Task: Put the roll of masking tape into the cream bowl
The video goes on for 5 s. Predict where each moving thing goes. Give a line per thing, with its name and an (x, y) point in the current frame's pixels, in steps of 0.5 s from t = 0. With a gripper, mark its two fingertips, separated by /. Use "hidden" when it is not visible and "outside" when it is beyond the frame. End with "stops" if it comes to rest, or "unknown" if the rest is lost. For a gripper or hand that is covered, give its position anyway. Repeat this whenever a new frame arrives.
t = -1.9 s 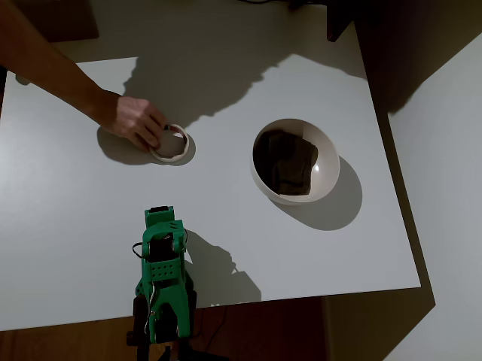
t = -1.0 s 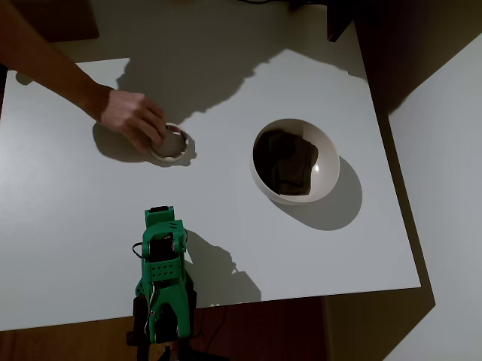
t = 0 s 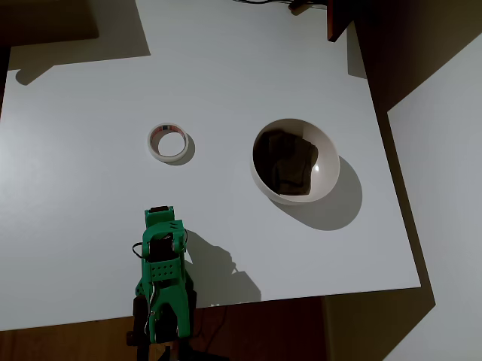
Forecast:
gripper: (162, 213)/(162, 213) (162, 213)/(162, 213) (160, 215)/(160, 214) (164, 213)/(164, 213) (164, 194)/(164, 194) (169, 165)/(169, 165) (180, 157)/(182, 145) (177, 152)/(179, 140) (171, 158)/(173, 146) (167, 162)/(168, 152) (164, 161)/(164, 158)

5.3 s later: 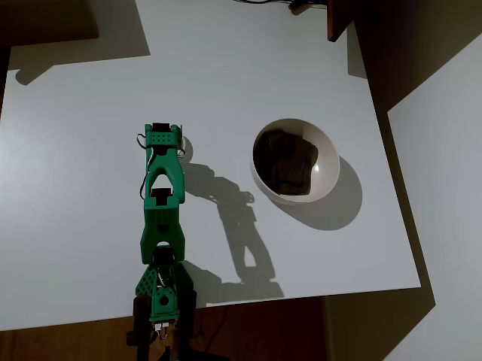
roll of masking tape: (166, 147) (177, 119) (227, 121) (278, 139) (283, 149) (288, 159) (291, 166) stops
gripper: (164, 161)/(164, 159) (172, 139)/(173, 136) (217, 145)/(218, 142) (280, 160)/(282, 157) (294, 171)/(296, 168) (287, 177)/(289, 175) (287, 177)/(300, 162) (287, 176)/(287, 176) (274, 152)/(274, 152) (191, 154)/(191, 154) (168, 181)/(168, 181)

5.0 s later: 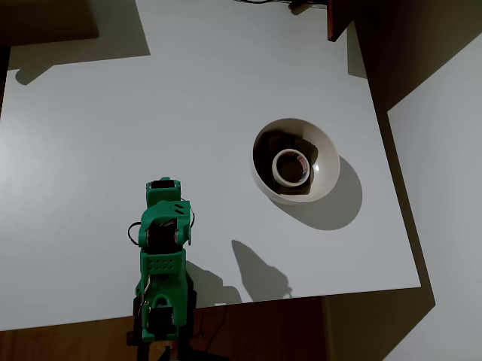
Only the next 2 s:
gripper: (168, 181)/(168, 181) (164, 193)/(164, 193) (164, 205)/(164, 205) (163, 213)/(163, 213) (163, 214)/(163, 214)

